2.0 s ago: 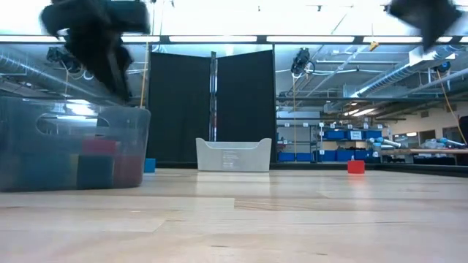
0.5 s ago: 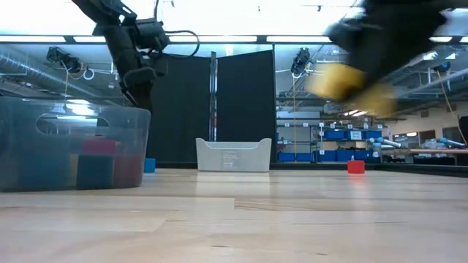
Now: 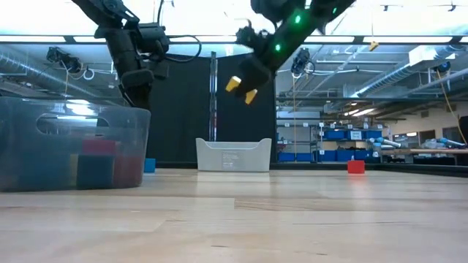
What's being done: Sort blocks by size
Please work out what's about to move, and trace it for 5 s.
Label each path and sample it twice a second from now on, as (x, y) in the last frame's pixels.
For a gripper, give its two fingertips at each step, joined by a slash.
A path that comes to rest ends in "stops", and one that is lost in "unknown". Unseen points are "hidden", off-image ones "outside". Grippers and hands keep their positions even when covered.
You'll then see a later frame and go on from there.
long yellow block: (242, 90) (250, 149) hidden hidden hidden hidden hidden hidden hidden hidden hidden
long blue block: (143, 165) (143, 165) (143, 165) (144, 165) (144, 165) (160, 158) (199, 140) (222, 129) hidden hidden hidden
robot's left gripper: (146, 121)/(149, 120) (155, 125)/(157, 125) (144, 157)/(145, 159) (150, 152)/(151, 153) (142, 163)/(141, 164) (144, 172)/(144, 173) (204, 122)/(206, 120) (224, 129)/(233, 125) (202, 88)/(210, 80) (167, 57)/(171, 41) (152, 51)/(153, 32)
robot's right gripper: (236, 93)/(239, 91) (238, 114)/(247, 110) (234, 47)/(243, 48) (254, 15)/(261, 18) (255, 19)/(262, 21) (255, 14)/(262, 17) (264, 14)/(271, 14) (298, 72)/(306, 69) (336, 145)/(349, 142) (346, 157)/(359, 152) (354, 173)/(364, 169)

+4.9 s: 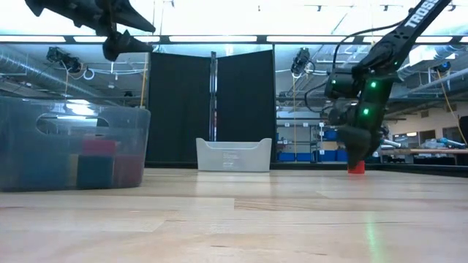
red cube: (356, 167) (320, 141) (283, 115) hidden hidden hidden hidden hidden hidden hidden hidden
robot's left gripper: (153, 49)/(155, 30) (151, 58)/(153, 39) (151, 58)/(153, 39) (150, 59)/(153, 40) (150, 60)/(154, 43) (142, 42)/(142, 35) (128, 63)/(128, 63) (126, 62)/(126, 62) (126, 73)/(126, 72) (124, 80)/(124, 79) (125, 78)/(125, 78)
robot's right gripper: (352, 169)/(362, 165) (353, 174)/(357, 172) (285, 125)/(289, 130) (166, 52)/(173, 63) (109, 77)/(130, 99) (235, 62)/(235, 63) (334, 82)/(334, 82) (362, 79)/(362, 79) (377, 59)/(377, 59) (381, 60)/(378, 63) (381, 59)/(378, 62)

